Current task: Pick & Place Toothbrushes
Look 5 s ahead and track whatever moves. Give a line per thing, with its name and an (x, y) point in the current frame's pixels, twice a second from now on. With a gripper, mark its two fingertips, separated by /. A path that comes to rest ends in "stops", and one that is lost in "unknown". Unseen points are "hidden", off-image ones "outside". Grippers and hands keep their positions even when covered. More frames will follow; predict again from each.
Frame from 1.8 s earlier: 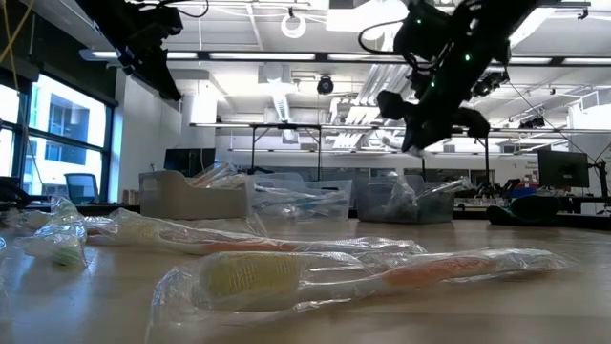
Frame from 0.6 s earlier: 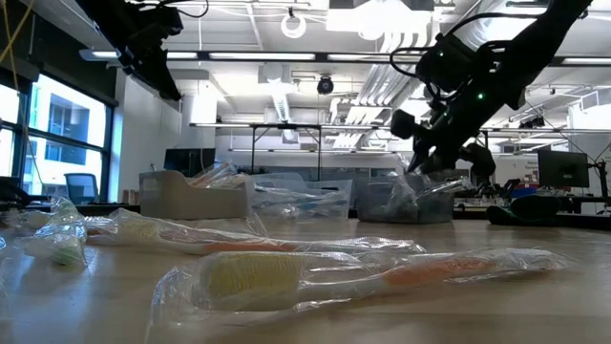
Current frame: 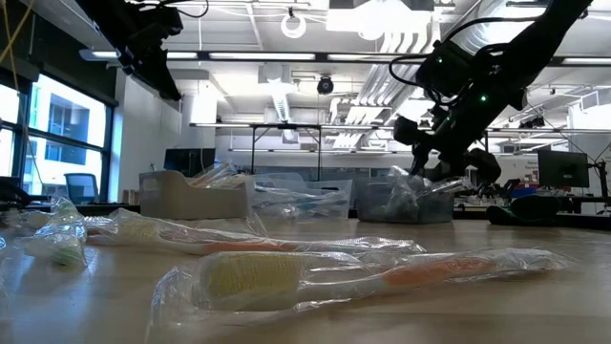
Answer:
robot's left gripper: (179, 99)/(179, 99) (179, 99)/(179, 99) (178, 100)/(178, 100) (182, 100)/(182, 100) (199, 120)/(199, 120) (193, 131)/(193, 130) (193, 131)/(193, 131) (193, 131)/(193, 131) (194, 130)/(194, 130) (198, 126)/(198, 126) (209, 114)/(209, 114)
robot's right gripper: (410, 177)/(422, 183) (394, 157)/(410, 165) (373, 146)/(383, 155) (361, 131)/(364, 137) (380, 116)/(380, 116) (485, 173)/(485, 173) outside outside outside (591, 232)/(591, 232) (468, 224)/(469, 225)

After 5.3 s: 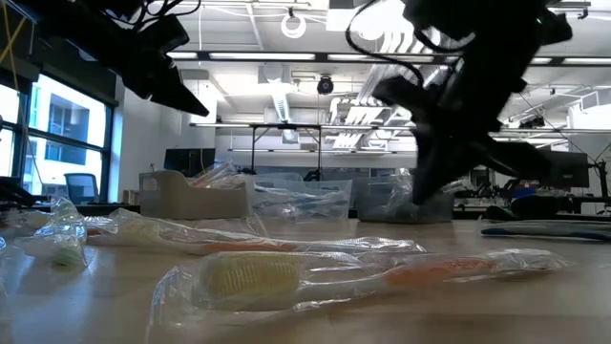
robot's left gripper: (209, 114)/(209, 114) (209, 113)/(209, 113) (208, 114)/(208, 114) (208, 115)/(208, 115) (200, 124)/(200, 124) stops
robot's right gripper: (416, 203)/(416, 203) (387, 146)/(388, 147) (446, 154)/(447, 154) (446, 155)/(446, 155) (457, 153)/(457, 153) (500, 149)/(500, 149) (501, 147)/(503, 150) (511, 152)/(507, 156) (542, 170)/(529, 172) (570, 206)/(552, 206) (582, 240)/(564, 234)

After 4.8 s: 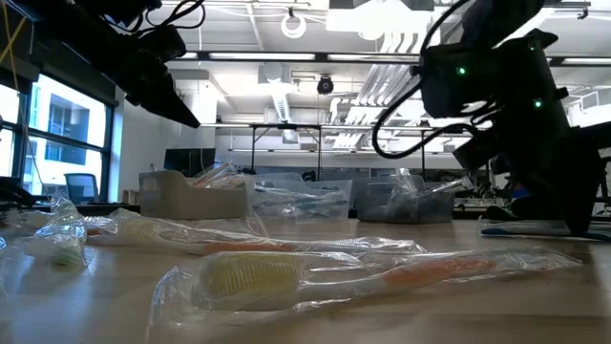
wrapped blue toothbrush: (557, 229) (552, 229) (540, 219) (499, 173) (439, 135) (365, 103) (306, 84) (305, 122) (304, 160) (307, 192) (309, 194)
robot's left gripper: (199, 125)/(199, 125) (199, 125)/(199, 125) (199, 125)/(199, 125) (199, 125)/(199, 125) (199, 125)/(199, 125) (201, 124)/(201, 124) (200, 124)/(200, 124) (200, 124)/(200, 124) (200, 124)/(200, 124) (200, 124)/(200, 124) (207, 116)/(207, 116)
robot's right gripper: (583, 231)/(564, 226) (572, 239)/(563, 236) (541, 233)/(541, 233) (485, 180)/(485, 180) (422, 128)/(422, 129) (327, 81)/(327, 81) (292, 82)/(292, 82) (287, 145)/(287, 145) (295, 162)/(296, 162) (303, 162)/(316, 168) (307, 105)/(314, 117)

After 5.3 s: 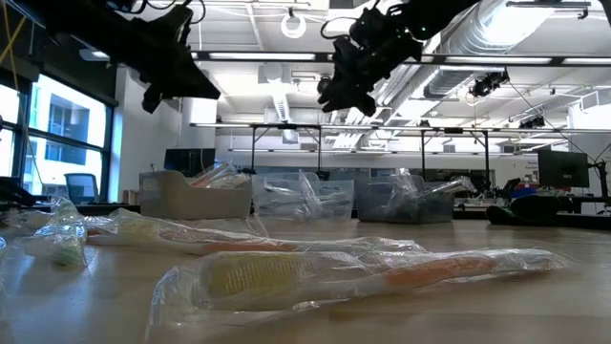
wrapped orange toothbrush: (178, 227) (178, 227) (178, 227) (178, 227) (178, 227) (178, 227) (178, 227) (183, 226) (189, 208) (243, 144) (225, 163)
robot's left gripper: (220, 95)/(220, 95) (221, 80)/(221, 80) (201, 121)/(201, 121) (182, 159)/(178, 158) (166, 179)/(145, 177) (150, 199)/(126, 198) (140, 225)/(112, 225) (137, 236)/(132, 236) (146, 215)/(146, 215) (206, 149)/(206, 149) (200, 135)/(200, 135)
robot's right gripper: (320, 101)/(324, 108) (347, 128)/(347, 128) (369, 138)/(369, 138) (392, 147)/(392, 147) (397, 149)/(397, 149) stops

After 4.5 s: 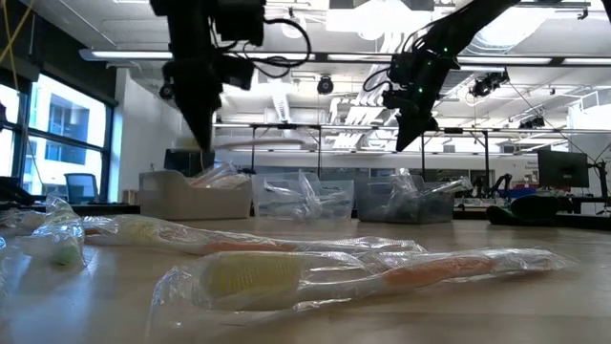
wrapped orange toothbrush: (243, 144) (225, 163) (212, 175) (209, 177) stops
robot's left gripper: (206, 149)/(206, 149) (200, 135)/(200, 135) (191, 171)/(191, 171) (179, 175)/(183, 176) (173, 176)/(184, 175) (197, 138)/(198, 137) (218, 115)/(218, 115) (214, 118)/(214, 118) (215, 117)/(215, 117) (216, 117)/(216, 117) (219, 113)/(219, 113)
robot's right gripper: (399, 150)/(399, 150) (399, 149)/(399, 149) (399, 149)/(399, 149) (399, 149)/(399, 149) (399, 149)/(399, 149) (399, 149)/(399, 149) (387, 128)/(387, 128) (377, 92)/(377, 92) (389, 77)/(389, 77) (408, 42)/(408, 42) (423, 30)/(422, 30)

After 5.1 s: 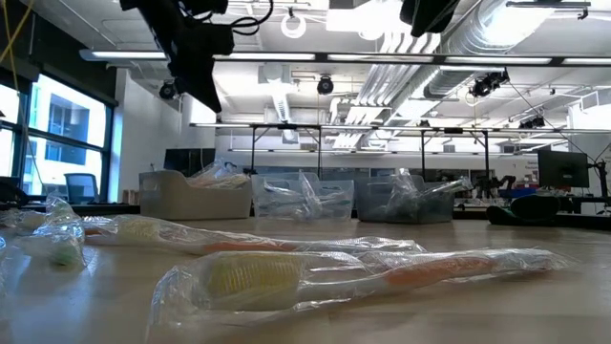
robot's left gripper: (219, 111)/(219, 111) (200, 78)/(200, 78) (180, 65)/(180, 64) (181, 63)/(181, 63) (197, 62)/(197, 61) (186, 93)/(186, 92) (152, 120)/(151, 120) (135, 132)/(135, 132) (134, 143)/(102, 139) (109, 179)/(69, 175) (94, 220)/(52, 218)
robot's right gripper: (419, 34)/(419, 34) (414, 36)/(414, 36) (367, 42)/(367, 43) (352, 51)/(352, 51) (387, 41)/(387, 41) (415, 73)/(415, 73) (417, 84)/(417, 85) (419, 87)/(419, 87) (419, 86)/(419, 86) (421, 89)/(421, 89) (424, 95)/(424, 95)

